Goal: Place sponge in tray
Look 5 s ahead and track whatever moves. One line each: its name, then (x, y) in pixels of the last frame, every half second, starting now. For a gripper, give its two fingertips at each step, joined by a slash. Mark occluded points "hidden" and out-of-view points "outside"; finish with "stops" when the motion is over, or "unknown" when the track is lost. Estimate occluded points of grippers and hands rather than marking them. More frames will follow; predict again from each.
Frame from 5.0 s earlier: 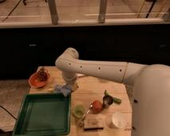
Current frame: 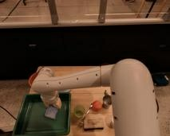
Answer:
robot's right gripper: (55, 109)/(51, 109) (56, 110)/(51, 110) (57, 111)/(50, 111) (57, 111)/(51, 111) (57, 111)/(51, 111) (58, 111)/(51, 111) (58, 110)/(51, 110) (58, 110)/(51, 110) (59, 110)/(51, 110) stops

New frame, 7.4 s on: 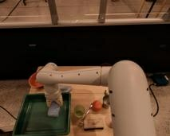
blue sponge: (54, 110) (55, 109) (58, 109) stops
robot's right gripper: (61, 108)/(50, 109) (65, 107)/(45, 108) stops

